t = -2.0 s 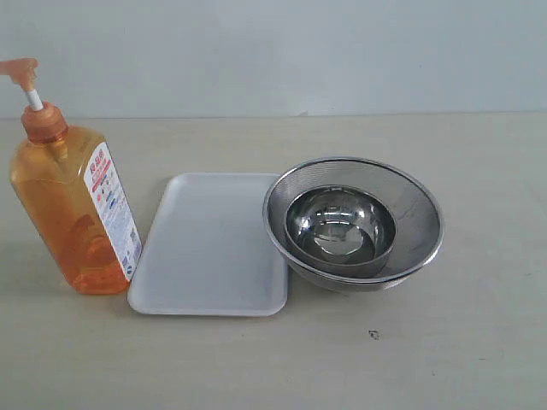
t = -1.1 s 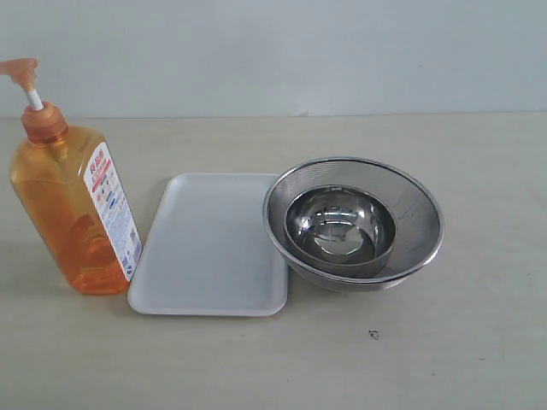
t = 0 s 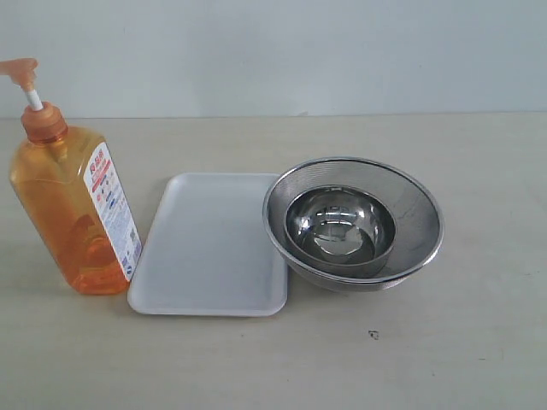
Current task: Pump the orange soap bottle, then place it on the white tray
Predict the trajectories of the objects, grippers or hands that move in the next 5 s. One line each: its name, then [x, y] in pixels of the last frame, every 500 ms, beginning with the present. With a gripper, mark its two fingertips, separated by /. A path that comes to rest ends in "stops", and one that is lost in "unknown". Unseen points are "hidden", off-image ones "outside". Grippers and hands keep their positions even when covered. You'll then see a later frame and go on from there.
robot's right gripper: outside outside outside [490, 80]/[503, 73] [270, 174]/[295, 133] [97, 122]/[149, 78] [40, 116]/[93, 87] outside/[46, 107] outside/[50, 110] [17, 126]/[48, 110] [13, 119]/[45, 105]

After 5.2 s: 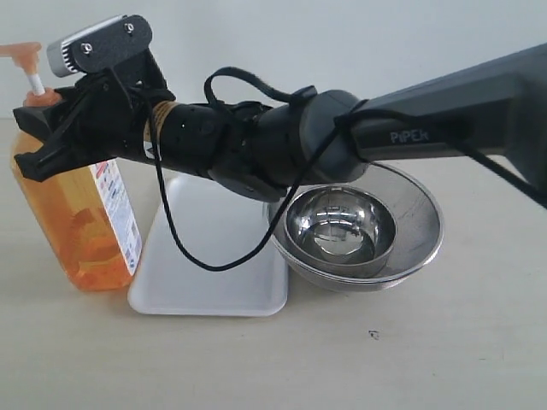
orange soap pump bottle: [75, 187] [75, 132] [208, 89] [366, 74] [465, 83] [486, 103] [501, 119] [501, 165] [501, 172] [493, 182] [489, 186]
robot's right gripper: [18, 111]/[50, 95] outside outside outside outside outside [533, 24]/outside [516, 77]/[532, 66] [516, 87]/[532, 75] [499, 98]/[516, 85] [488, 82]/[530, 70]

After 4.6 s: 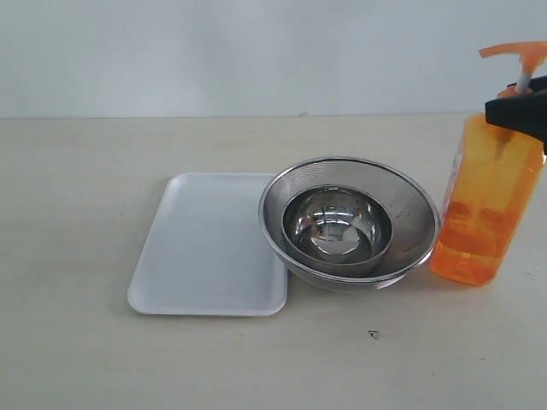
robot's right gripper: [490, 105]/[508, 91] [487, 79]/[533, 71] [489, 73]/[533, 75] [506, 42]/outside [512, 64]/outside [505, 63]/outside [508, 72]/outside [540, 74]/outside [519, 159]/outside [493, 197]/outside [530, 228]/outside

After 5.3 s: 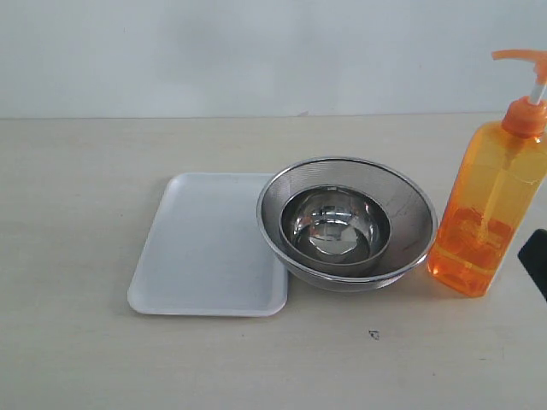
robot's right gripper: [541, 237]/outside [508, 232]/outside [484, 252]/outside [507, 226]/outside outside outside outside outside [538, 242]/outside [499, 278]/outside [458, 326]/[522, 211]

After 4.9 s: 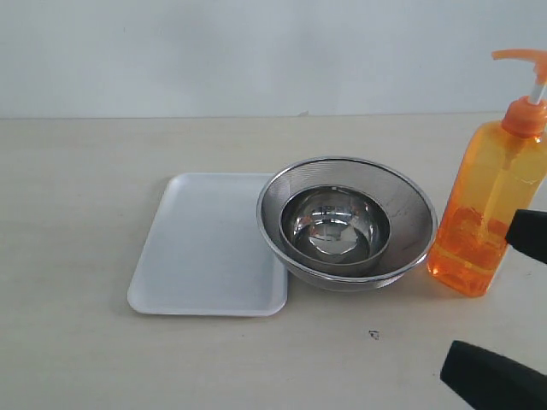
orange soap pump bottle: [491, 193] [491, 193] [491, 193] [491, 193] [491, 193] [490, 191] [489, 190] [489, 186] [490, 180] [485, 180] [480, 189]
robot's right gripper: [454, 340]/[516, 220] [511, 224]/outside [490, 186]/outside [501, 140]/outside [463, 143]/outside [448, 162]/[541, 166] [440, 173]/[528, 177] [442, 173]/[521, 176] [456, 167]/[515, 168] [461, 183]/[523, 163] [449, 195]/[508, 162]

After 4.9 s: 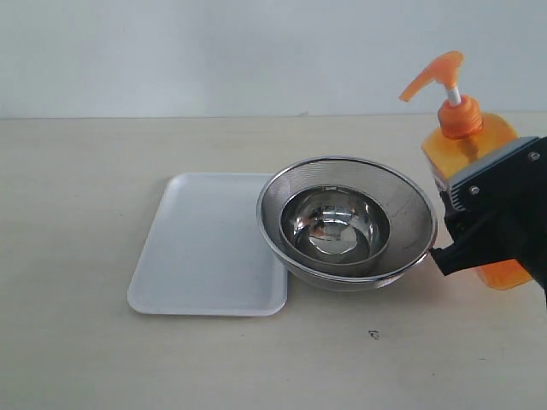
orange soap pump bottle: [481, 188] [474, 195] [468, 193] [467, 192] [465, 191] [465, 190] [466, 190] [462, 191] stops
robot's left gripper: outside outside outside outside outside [146, 111]/[146, 111] [365, 111]/[367, 111] [413, 118]/[416, 118] [402, 117]/[405, 118] [410, 63]/[413, 64] [404, 86]/[407, 87]
robot's right gripper: [447, 195]/[506, 162] [445, 204]/[500, 171] [437, 201]/[492, 167] [434, 201]/[488, 166] [434, 199]/[489, 165] [434, 199]/[489, 165] [434, 199]/[489, 165] [427, 199]/[481, 164] stops

